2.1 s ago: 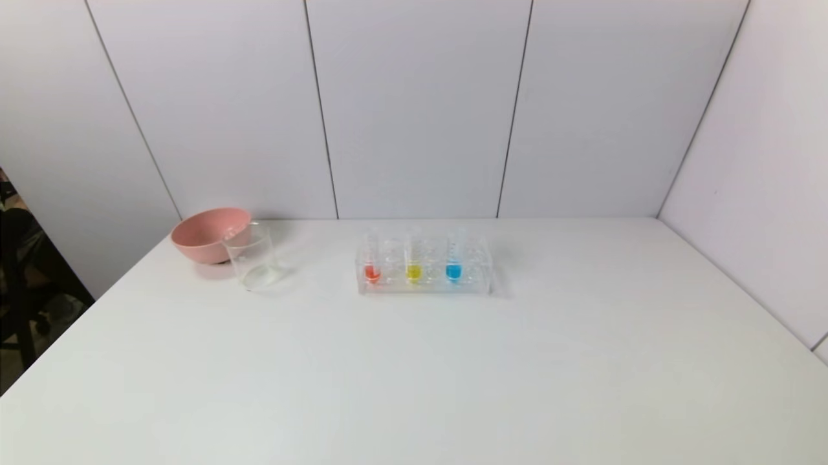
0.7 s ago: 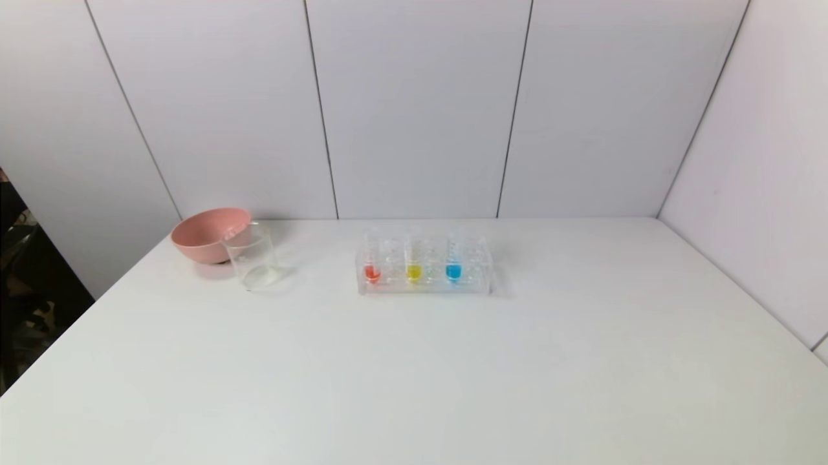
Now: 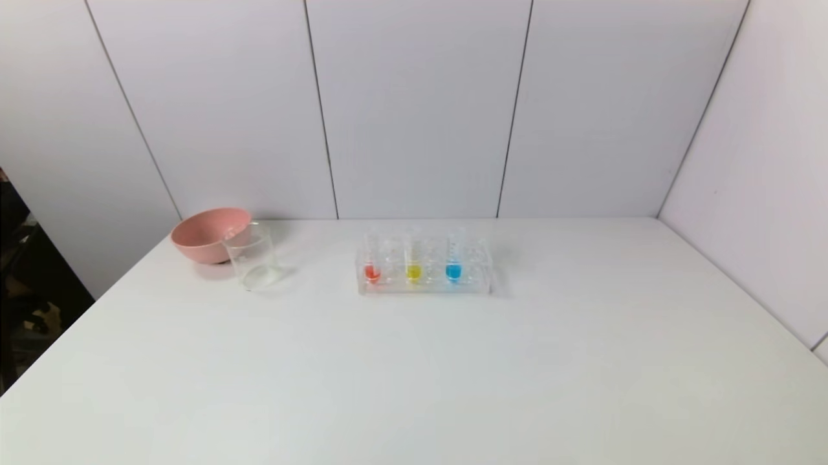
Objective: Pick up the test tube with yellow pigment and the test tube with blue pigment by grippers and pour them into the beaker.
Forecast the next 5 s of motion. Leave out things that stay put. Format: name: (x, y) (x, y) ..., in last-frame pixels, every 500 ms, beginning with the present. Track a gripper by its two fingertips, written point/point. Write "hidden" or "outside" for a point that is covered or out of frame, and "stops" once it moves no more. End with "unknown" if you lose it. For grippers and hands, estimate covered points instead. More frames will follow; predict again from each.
robot's left gripper: outside outside/(27, 356) (110, 201)/(190, 193) (252, 188)/(328, 183) (329, 216)/(402, 212) (366, 242)/(432, 241) (377, 254)/(439, 253) (371, 246)/(428, 243) (371, 244)/(426, 240) (376, 242)/(429, 239) (382, 244)/(436, 242)

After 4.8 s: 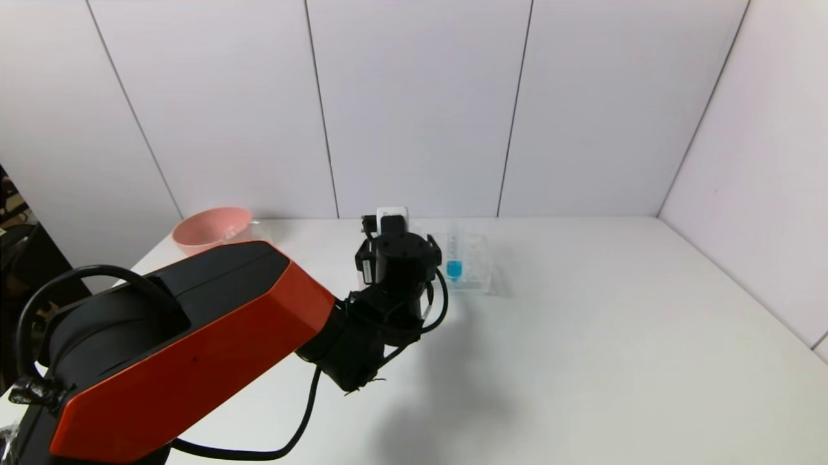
robot's left gripper: (378, 243)/(432, 240) (384, 246)/(437, 243) (384, 245)/(437, 242) (385, 241)/(438, 238) (386, 238)/(438, 235) (387, 236)/(437, 232) (389, 240)/(436, 237) (396, 242)/(427, 240) (405, 243)/(419, 243) (404, 243)/(418, 242) (403, 229)/(418, 229)

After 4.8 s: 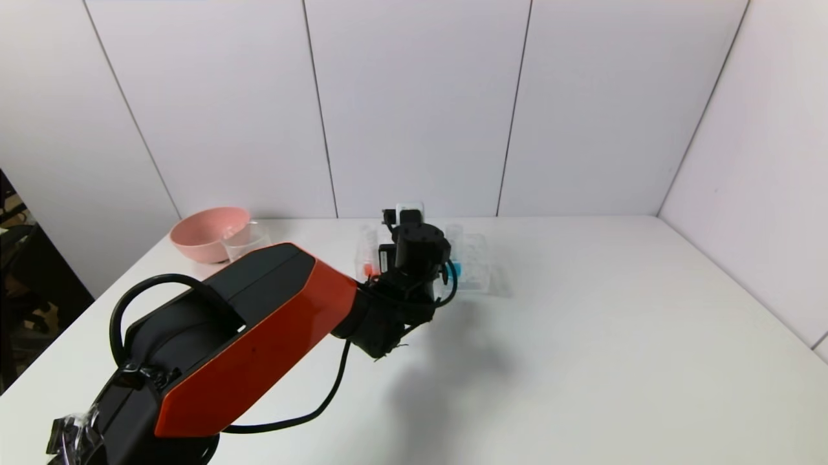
test tube with yellow pigment: hidden hidden hidden hidden (285, 159) (229, 168) (180, 178) (162, 186) (158, 184) (157, 186) (151, 185)
robot's left gripper: (403, 235)/(417, 235) (405, 221)/(420, 220) (403, 196)/(419, 195) (368, 160)/(385, 158) (276, 141)/(295, 138) (207, 152)/(225, 149) (177, 165)/(196, 161) (161, 173)/(180, 171) (161, 166)/(178, 166) (176, 179)/(192, 179) (162, 180)/(177, 186)

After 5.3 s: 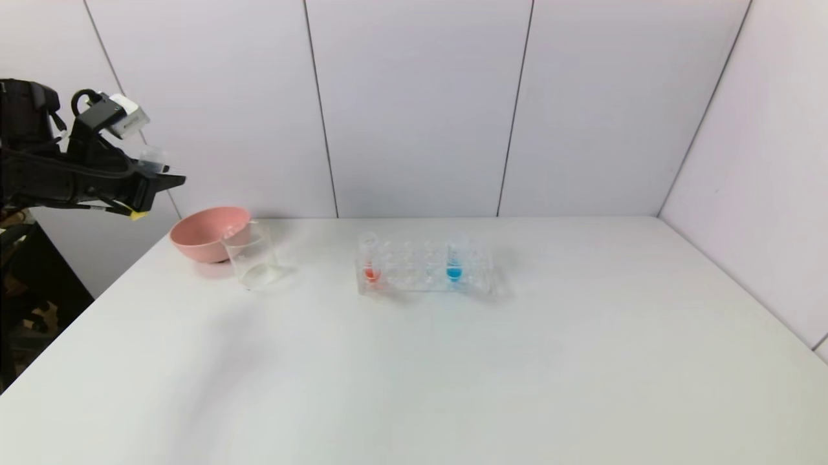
test tube with yellow pigment: (147, 185) (157, 188) (158, 190) (164, 194) (169, 196) (171, 200) (169, 206) (165, 209) (160, 212) (157, 215) (163, 220)
robot's left gripper: (168, 171)/(180, 179) (185, 177)/(194, 188) (189, 181)/(194, 194) (197, 187)/(200, 202) (203, 192)/(204, 206) (207, 193)/(207, 208) (202, 208)/(201, 223) (198, 212)/(197, 227) (188, 220)/(186, 235) (188, 220)/(186, 234) (196, 223)/(193, 238)

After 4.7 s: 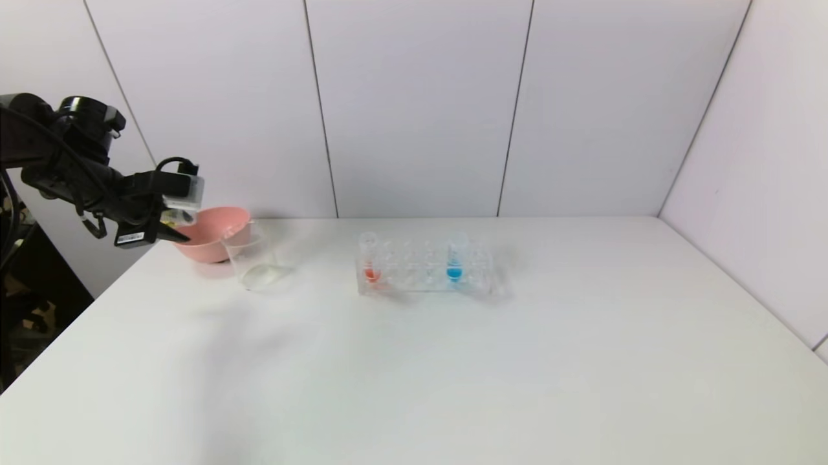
test tube with yellow pigment: (158, 217) (167, 222) (176, 225) (183, 226) (189, 229) (195, 230) (201, 230) stops
robot's left gripper: (188, 221)/(186, 236) (196, 227)/(194, 241) (198, 229)/(196, 243) (200, 231)/(199, 245) stops

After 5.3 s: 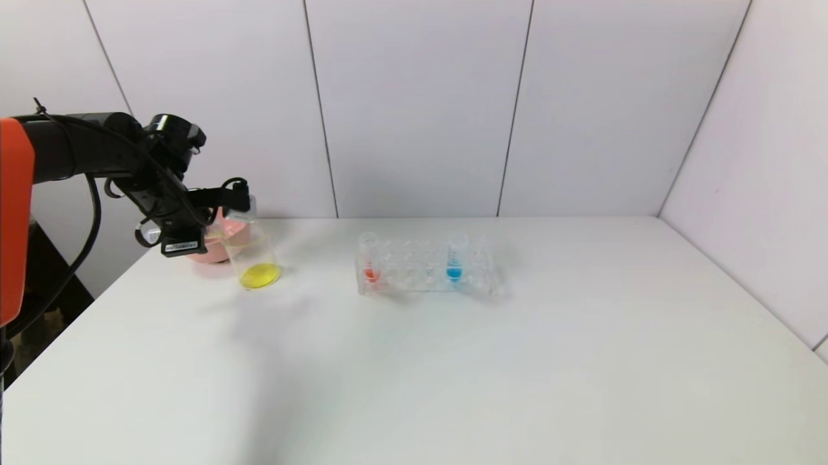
test tube with yellow pigment: (207, 231) (206, 231) (207, 229) (202, 207) (194, 179) (190, 171) (189, 176) (193, 194) (204, 218) (218, 240) (220, 238)
robot's left gripper: (203, 234)/(204, 248) (202, 234)/(202, 248) (202, 233)/(202, 247) (206, 221)/(209, 234) (214, 175)/(224, 183) (210, 159)/(223, 161) (197, 162)/(209, 162) (200, 184)/(211, 184) (198, 195)/(220, 194) (181, 183)/(223, 181) (154, 141)/(206, 135)

